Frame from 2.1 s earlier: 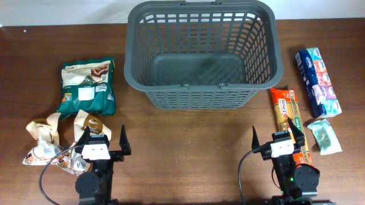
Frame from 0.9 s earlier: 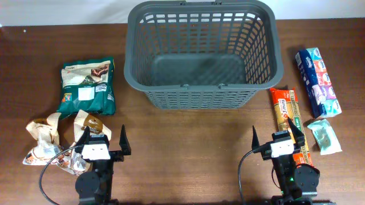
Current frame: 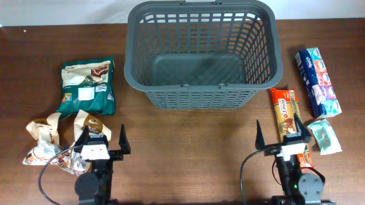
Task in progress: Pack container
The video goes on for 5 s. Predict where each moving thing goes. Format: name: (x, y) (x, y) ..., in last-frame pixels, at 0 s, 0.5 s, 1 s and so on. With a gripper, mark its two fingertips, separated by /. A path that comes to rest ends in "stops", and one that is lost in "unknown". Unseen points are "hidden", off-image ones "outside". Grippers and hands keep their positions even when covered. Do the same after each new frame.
robot's left gripper: (90, 126)/(121, 124) (83, 115)/(119, 117) (94, 72)/(131, 81) (109, 73)/(143, 83) (104, 80)/(138, 88) (106, 81)/(139, 89) (106, 81)/(139, 89) (107, 81)/(140, 89) (107, 79)/(140, 87) stops
robot's right gripper: (259, 119)/(293, 114) (264, 124)/(299, 112) (279, 121)/(317, 102) (272, 114)/(306, 99) (289, 127)/(328, 130) (301, 123)/(344, 126) (302, 90)/(337, 91) (291, 100)/(316, 103) (288, 113)/(312, 115) (279, 128)/(302, 131) (278, 127)/(302, 131)

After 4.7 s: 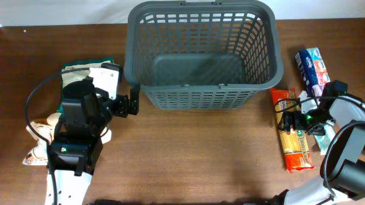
orange spaghetti packet: (291, 129) (292, 129) (293, 129) (297, 127) (298, 127) (299, 127) (300, 125) (313, 101) (309, 41) (251, 29) (216, 60)
robot's right gripper: (279, 128)/(302, 130) (279, 127)/(302, 130) (281, 125)/(304, 124) (286, 121)/(307, 120) (283, 119)/(307, 118) (285, 116)/(306, 115) (295, 113)/(297, 113) (304, 97)/(307, 97) (321, 8)/(325, 7) outside (205, 41)/(207, 38)

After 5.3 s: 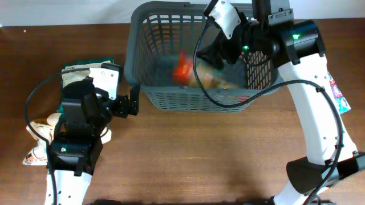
orange spaghetti packet: (212, 80) (197, 89) stops
Kleenex tissue multipack: (321, 83) (321, 83) (321, 83) (321, 83) (321, 83) (322, 82) (325, 77) (327, 37) (290, 14) (203, 45) (196, 72)
robot's right gripper: (197, 53)/(214, 25) (226, 22)/(257, 2) (355, 56)/outside (351, 76)/outside (312, 82)/(337, 77) (309, 77)/(322, 72) (315, 72)/(317, 72) (343, 4)/(345, 3) outside (198, 29)/outside (257, 0)/outside

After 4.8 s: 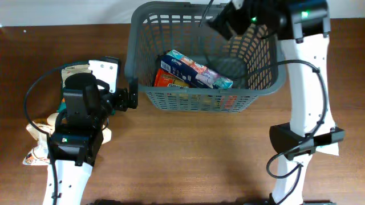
small mint-green packet: (326, 137) (326, 137) (326, 137) (326, 137) (326, 137) (328, 141) (330, 143) (330, 143) (330, 144) (328, 142) (325, 141)
robot's right gripper: (210, 19)/outside (355, 22)/outside (336, 79)/(363, 96) (308, 105)/(332, 110) (311, 116)/(333, 120) (303, 131)/(327, 133) (319, 128)/(349, 132) (332, 137)/(362, 152) (319, 139)/(346, 154) (318, 143)/(332, 151) (318, 138)/(330, 146)

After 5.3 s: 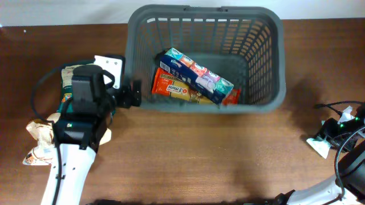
grey plastic basket: (205, 59) (209, 72) (210, 74) (208, 70) (204, 61) stops
orange spaghetti packet: (196, 91) (197, 99) (197, 100) (196, 100) stops
Kleenex tissue multipack: (196, 76) (197, 84) (198, 87) (196, 85) (196, 80) (197, 80) (197, 80) (197, 78) stops
small mint-green packet: (324, 140) (321, 137) (322, 134) (334, 120) (347, 98) (343, 58) (284, 13) (209, 50) (192, 86) stops
robot's left gripper: (110, 80)/(141, 84) (109, 86)/(140, 91) (102, 80)/(134, 84) (95, 75)/(128, 78) (85, 61)/(122, 66) (48, 32)/(99, 39) (45, 48)/(97, 55) (47, 53)/(98, 60) (54, 75)/(101, 82) (60, 90)/(104, 98) (61, 109)/(102, 116)
robot's right gripper: (316, 137)/(328, 146) (321, 140)/(322, 141) (322, 138)/(323, 138) (332, 125)/(333, 125) (348, 102)/(348, 103) (359, 52)/(360, 52) (273, 7)/(274, 7) (210, 55)/(237, 39) (213, 70)/(240, 53) (215, 77)/(229, 67) (203, 64)/(234, 43)

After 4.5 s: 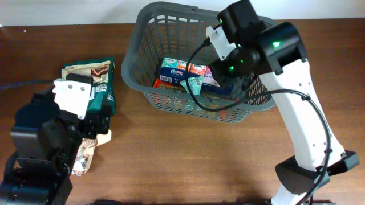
beige and brown snack pouch: (86, 142) (86, 142) (86, 142) (86, 142) (86, 142) (86, 144) (83, 150) (83, 153) stops
robot's left gripper: (60, 90)/(104, 97) (60, 107)/(101, 114) (57, 117)/(95, 115) (37, 124)/(69, 109) (51, 112)/(80, 107) (68, 110)/(95, 109) (75, 126)/(102, 126) (79, 129)/(105, 131) (86, 112)/(113, 120) (81, 135)/(108, 146) (74, 154)/(101, 161)
robot's right gripper: (215, 76)/(229, 66) (202, 67)/(232, 47) (313, 29)/outside outside (354, 35)/outside (352, 35)/outside (352, 35)/outside (344, 32)/outside (342, 27)/outside (342, 26)/outside (359, 27)/outside

